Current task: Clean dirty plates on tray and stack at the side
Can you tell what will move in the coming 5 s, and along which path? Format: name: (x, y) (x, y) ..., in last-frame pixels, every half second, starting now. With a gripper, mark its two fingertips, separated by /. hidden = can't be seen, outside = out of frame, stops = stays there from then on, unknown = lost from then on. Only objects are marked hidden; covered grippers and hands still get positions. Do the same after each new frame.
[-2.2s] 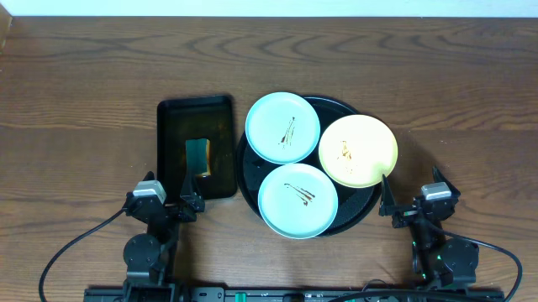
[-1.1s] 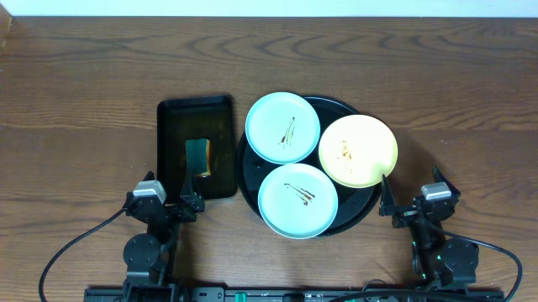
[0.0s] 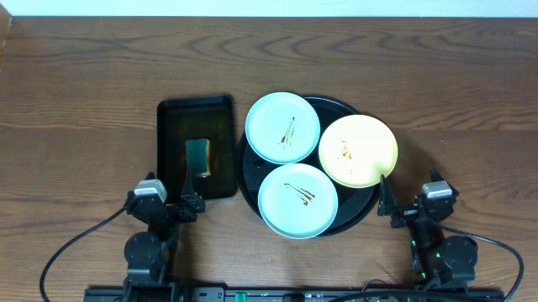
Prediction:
robot's left gripper: (154, 175)/(191, 172) (157, 186)/(194, 180) (153, 191)/(192, 184) (157, 166)/(195, 159) (175, 155)/(204, 151) (190, 162)/(211, 160) (185, 155)/(209, 153) (190, 160)/(211, 157) (193, 159)/(208, 157) (199, 159)/(204, 158) (199, 159)/(201, 159)
robot's right gripper: (382, 175)/(428, 169) (378, 178)/(420, 174) (365, 170)/(404, 166) (357, 174)/(388, 169) (332, 187)/(358, 182) (331, 187)/(358, 183) stops

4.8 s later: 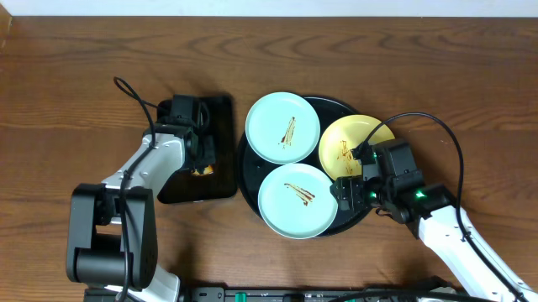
green and yellow sponge: (200, 157) (201, 157) (200, 154) (193, 139) (186, 124) (180, 112) (180, 111) (180, 111) (185, 117) (200, 136) (217, 142)
robot's left gripper: (200, 158)/(202, 158) (199, 156)/(200, 156) (200, 158)/(202, 157) (195, 146)/(197, 146) (180, 126)/(182, 126) (177, 123)/(179, 122) (176, 121)/(178, 121) (176, 121)/(178, 121) (177, 122)/(179, 122) (196, 137)/(198, 137) (209, 142)/(210, 141)
robot's right gripper: (331, 189)/(359, 185) (336, 191)/(356, 190) (329, 203)/(339, 202) (331, 204)/(334, 204) (334, 202)/(336, 202) stops

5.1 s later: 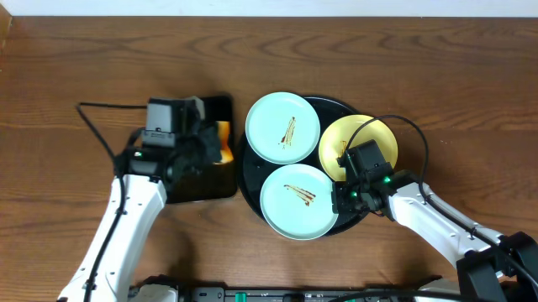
green and yellow sponge: (220, 143) (292, 165) (318, 197) (307, 195) (290, 187) (277, 167) (241, 159) (262, 175) (283, 190) (269, 175) (242, 147)
robot's left gripper: (216, 143)/(217, 143) (289, 166)/(291, 166) (321, 200)/(322, 200) (310, 202)/(312, 202) (286, 188)/(287, 188) (274, 177)/(276, 177) (234, 159)/(235, 159) (266, 176)/(268, 176) (279, 197)/(281, 197) (266, 176)/(268, 177) (231, 153)/(233, 153)

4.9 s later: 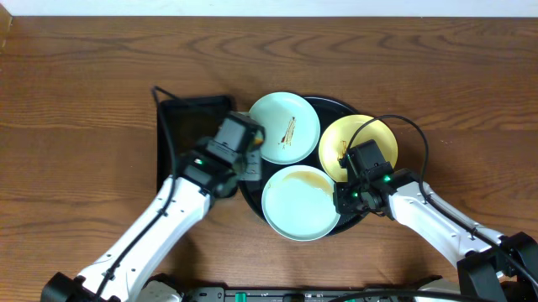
green and yellow sponge: (251, 147) (207, 149) stops
light blue plate: (301, 203) (303, 203) (305, 206) (312, 188) (316, 166) (301, 156) (302, 150) (313, 145) (336, 137) (405, 131) (469, 142)
robot's left gripper: (244, 156)/(246, 157) (202, 149)/(203, 148) stops
robot's right gripper: (335, 202)/(341, 202) (338, 201)/(338, 201) (338, 198)/(338, 198) (359, 171)/(359, 171) (348, 149)/(348, 149) (323, 142)/(323, 142) (324, 138)/(324, 138) (327, 136)/(327, 136) (354, 130)/(354, 130) (449, 125)/(449, 125) (513, 163)/(513, 163)

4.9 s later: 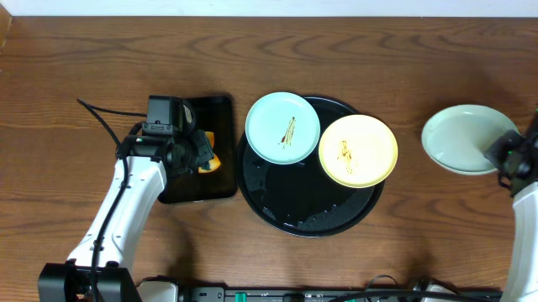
green and yellow sponge: (208, 152) (208, 152) (208, 152) (208, 152) (209, 152) (218, 153) (271, 162) (309, 183) (314, 187) (311, 183) (306, 179)
light blue plate: (470, 139) (466, 152) (456, 155) stops
yellow plate: (358, 151) (358, 151) (358, 151) (358, 151) (357, 154) (355, 159) (331, 178) (321, 185) (317, 183) (313, 177) (310, 172)
light blue plate: (282, 128) (282, 128) (282, 128) (282, 128) (282, 128) (282, 128) (278, 125) (275, 124) (274, 121) (271, 115) (269, 109)
robot's left gripper: (203, 153)/(204, 152) (203, 153)/(204, 152) (203, 153)/(204, 152) (203, 153)/(204, 152) (203, 153)/(204, 152) (210, 153)/(211, 152) (273, 161)/(275, 161) (305, 184)/(306, 184) (323, 201)/(325, 202) (306, 182)/(308, 182) (305, 182)/(306, 182)
robot's right gripper: (514, 157)/(514, 157) (506, 171)/(506, 171) (484, 164)/(496, 177) (410, 139)/(425, 144) (391, 154)/(395, 155) (392, 162)/(392, 162) (364, 179)/(364, 179) (354, 184)/(354, 184) (355, 186)/(355, 186) (362, 193)/(362, 193) (348, 178)/(361, 180)

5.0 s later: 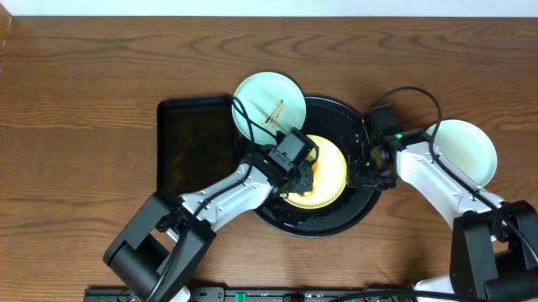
green and yellow sponge: (306, 179) (312, 186) (308, 184) (292, 176) (278, 162) (236, 156) (230, 154) stops
yellow plate: (309, 172) (316, 179) (314, 179) (314, 179) (314, 179) (331, 176) (333, 174) (333, 174) (330, 173) (346, 159) (352, 151)
light blue plate: (269, 108) (274, 116) (277, 115) (277, 115) (277, 115) (270, 129) (270, 131) (270, 131) (269, 127) stops
robot's left gripper: (304, 181)/(306, 181) (311, 188)/(312, 188) (303, 182)/(305, 182) (287, 181)/(289, 181) (271, 165)/(273, 165) (226, 154)/(227, 153) stops
robot's right gripper: (348, 179)/(363, 181) (348, 178)/(355, 179) (350, 185)/(350, 185) (351, 185)/(351, 185) (351, 184)/(351, 184) (380, 163)/(380, 163) (374, 150)/(384, 150) (362, 164)/(374, 163) (364, 166)/(364, 166) (382, 147)/(382, 147) (393, 130)/(393, 130)

